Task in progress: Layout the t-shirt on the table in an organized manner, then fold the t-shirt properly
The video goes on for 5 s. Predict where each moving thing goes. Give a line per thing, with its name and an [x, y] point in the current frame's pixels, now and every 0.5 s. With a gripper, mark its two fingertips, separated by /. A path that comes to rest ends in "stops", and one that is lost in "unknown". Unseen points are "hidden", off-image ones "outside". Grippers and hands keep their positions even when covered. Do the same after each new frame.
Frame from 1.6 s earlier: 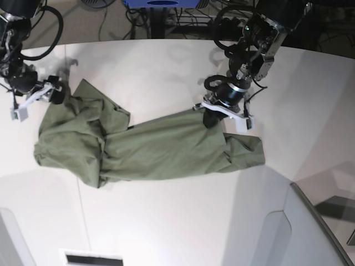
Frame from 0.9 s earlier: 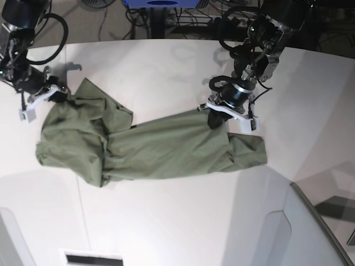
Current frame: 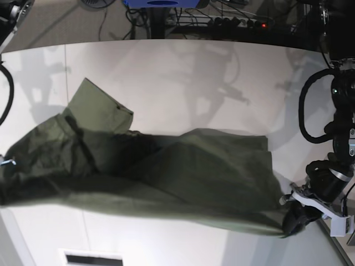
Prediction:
green t-shirt: [147, 166] [151, 194] [155, 222] [152, 216] [156, 211] [160, 203] [159, 190] [158, 178] [158, 168] [159, 162] [158, 160]
robot's left gripper: [288, 230]/[287, 230] outside outside outside [299, 251]/[299, 251] outside [290, 218]/[290, 219] [264, 145]/[263, 145] [262, 124]/[261, 124] [258, 103]/[258, 103] [304, 104]/[271, 110]
robot's right gripper: [5, 204]/[4, 204] outside outside outside outside outside [18, 206]/[17, 206] [46, 124]/[45, 124] [50, 115]/[49, 115] [64, 86]/[63, 86] [38, 109]/[22, 110]

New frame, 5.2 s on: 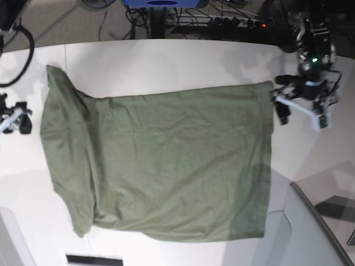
green t-shirt: [158, 160] [158, 160] [157, 160] [150, 152] [148, 143] stops
robot's left gripper: [310, 115]/[282, 122] [247, 116]/[247, 116] [253, 106]/[253, 106] [254, 99]/[254, 99] [279, 105]/[279, 105] [294, 89]/[294, 89] [293, 87]/[293, 87] [293, 78]/[290, 79] [294, 56]/[281, 67] [278, 77]/[264, 87] [260, 86]/[259, 86]
robot's right gripper: [33, 135]/[18, 134] [64, 147]/[63, 147] [54, 144]/[53, 144] [41, 124]/[40, 124] [27, 129]/[27, 128] [42, 77]/[24, 70] [50, 68]/[34, 59] [56, 67]/[53, 65] [55, 63]/[54, 63] [54, 63]/[54, 63] [44, 80]/[44, 79]

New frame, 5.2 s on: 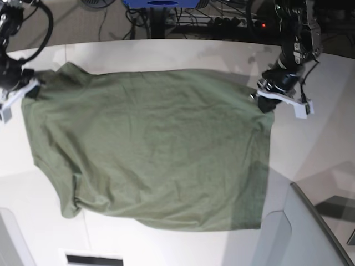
green t-shirt: [148, 144] [154, 166] [155, 166] [154, 169] [154, 171] stops
robot's left gripper: [264, 108]/[263, 108] [265, 136]/[264, 136] [265, 139]/[264, 140] [269, 146]/[268, 146] [270, 155]/[269, 155] [314, 158]/[295, 177] [286, 111]/[266, 124] [287, 107]/[267, 121] [276, 118]/[259, 134] [263, 129]/[259, 134] [269, 141]/[268, 142]
robot's right gripper: [39, 98]/[38, 98] [30, 147]/[29, 147] [43, 158]/[42, 158] [39, 179]/[38, 179] [43, 183]/[42, 183] [23, 189]/[6, 179] [45, 140]/[35, 127] [38, 148]/[33, 135] [40, 137]/[40, 137] [41, 136]/[41, 136] [39, 151]/[39, 151]

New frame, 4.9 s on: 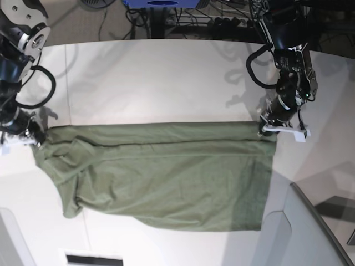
green t-shirt: [156, 171] [158, 179] [163, 173] [163, 164] [166, 145] [169, 128] [172, 117] [172, 126] [169, 175] [168, 216] [256, 177]
robot's left gripper: [265, 133]/[265, 134] [278, 157]/[278, 157] [282, 136]/[282, 137] [285, 126]/[284, 126] [283, 105]/[283, 105] [285, 89]/[284, 89] [288, 72]/[287, 73] [301, 106]/[300, 106] [337, 196]/[337, 196] outside [351, 236]/[350, 237]
robot's right gripper: [42, 145]/[41, 145] [28, 162]/[27, 162] [27, 144]/[26, 144] [30, 127]/[29, 127] [38, 108]/[38, 108] [43, 83]/[42, 83] [46, 75]/[46, 75] [36, 103]/[36, 103] outside outside outside

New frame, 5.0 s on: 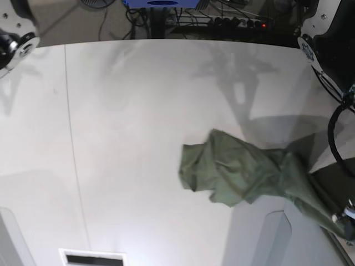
green t-shirt: [256, 177] [263, 165] [262, 164] [261, 164] [265, 158] [271, 150] [272, 145] [273, 141] [273, 140] [273, 140] [260, 142]
robot's left gripper: [351, 236]/[350, 237] [349, 176]/[348, 176] [350, 159]/[349, 160] [346, 145]/[345, 146] [340, 87]/[339, 87] [328, 71]/[327, 71] [331, 60]/[330, 60] outside [308, 140]/[308, 140] [248, 160]/[248, 160] [222, 150]/[222, 150]
robot's right gripper: outside [149, 144]/[148, 144] [221, 107]/[201, 116] [230, 119]/[228, 121] [218, 151]/[217, 152] [202, 158]/[202, 158] [182, 164]/[181, 164] [198, 163]/[197, 163] [133, 147]/[132, 147] [105, 133]/[104, 133] [99, 133]/[98, 133]

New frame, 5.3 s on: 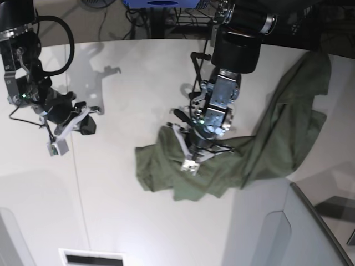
green t-shirt: [244, 144] [211, 139] [206, 139] [206, 139] [206, 139] [206, 138] [200, 133] [197, 129] stops
robot's left gripper: [190, 147]/[190, 147] [142, 141]/[142, 141] [297, 122]/[297, 122] [314, 63]/[314, 63] [307, 56]/[307, 56] [321, 55]/[321, 55] [339, 59]/[339, 59] [340, 62]/[340, 62] [340, 61]/[340, 61] [340, 61]/[340, 62] [338, 59]/[338, 59]
robot's right gripper: [98, 133]/[97, 133] [93, 126]/[89, 125] [116, 115]/[98, 111] [117, 127]/[99, 121] [137, 116]/[119, 113] [128, 114]/[127, 114] [116, 95]/[113, 94] [109, 139]/[93, 139] [125, 139]/[110, 138] [122, 139]/[108, 137] [118, 138]/[106, 137]

